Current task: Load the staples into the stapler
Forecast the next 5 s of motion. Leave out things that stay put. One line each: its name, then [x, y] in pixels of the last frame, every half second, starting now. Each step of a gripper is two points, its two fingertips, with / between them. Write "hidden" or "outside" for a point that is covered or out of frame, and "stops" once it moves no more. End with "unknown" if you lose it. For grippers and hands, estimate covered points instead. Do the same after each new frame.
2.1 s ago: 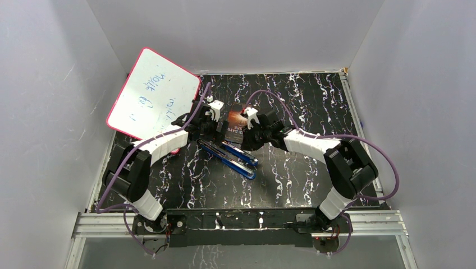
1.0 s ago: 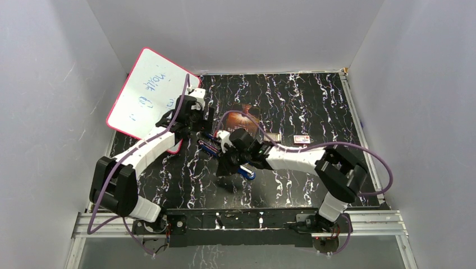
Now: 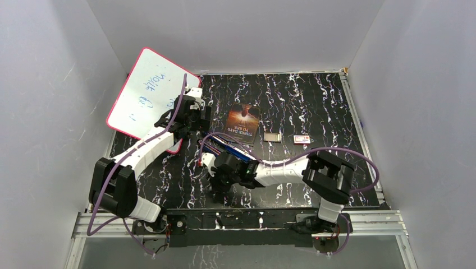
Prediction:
silver staple strip: hidden hidden hidden [213, 194] [213, 194] [213, 194] [213, 194] [212, 193] [218, 162] hidden hidden
robot's left gripper: [186, 119]/[207, 123] [186, 120]/[207, 123] [186, 120]/[207, 123] [186, 120]/[207, 123] [186, 120]/[207, 123] [186, 120]/[207, 123] [186, 120]/[207, 123] [186, 120]/[207, 123] [191, 113]/[212, 115] [195, 119]/[215, 123] [198, 119]/[218, 125]
robot's right gripper: [212, 189]/[213, 187] [213, 191]/[213, 188] [212, 194]/[213, 189] [216, 196]/[219, 185] [216, 199]/[220, 187] [214, 197]/[218, 187] [213, 195]/[215, 190] [214, 194]/[214, 192] [225, 156]/[226, 154] [240, 149]/[241, 148] [241, 149]/[242, 148]

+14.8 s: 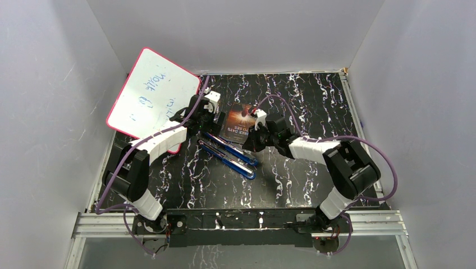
silver staple strip: [242, 149] [242, 151] [241, 152] [240, 151] [239, 150] [236, 150] [213, 177] [210, 185] stops
robot's right gripper: [243, 146]/[243, 146] [240, 148]/[244, 146] [240, 150]/[244, 148] [240, 150]/[243, 149] [241, 150]/[242, 149] [241, 142]/[243, 142] [222, 168]/[223, 166] [213, 185]/[213, 183] [212, 189]/[213, 183] stops

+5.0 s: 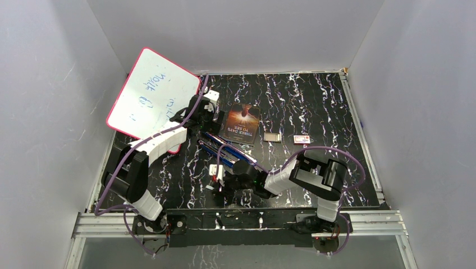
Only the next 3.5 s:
robot's right gripper: [212, 190]/[212, 186] [212, 189]/[213, 184] [212, 189]/[212, 184] [211, 187]/[211, 185] [213, 183]/[213, 181] [232, 151]/[233, 149] [237, 149]/[238, 147] [239, 148]/[240, 146]

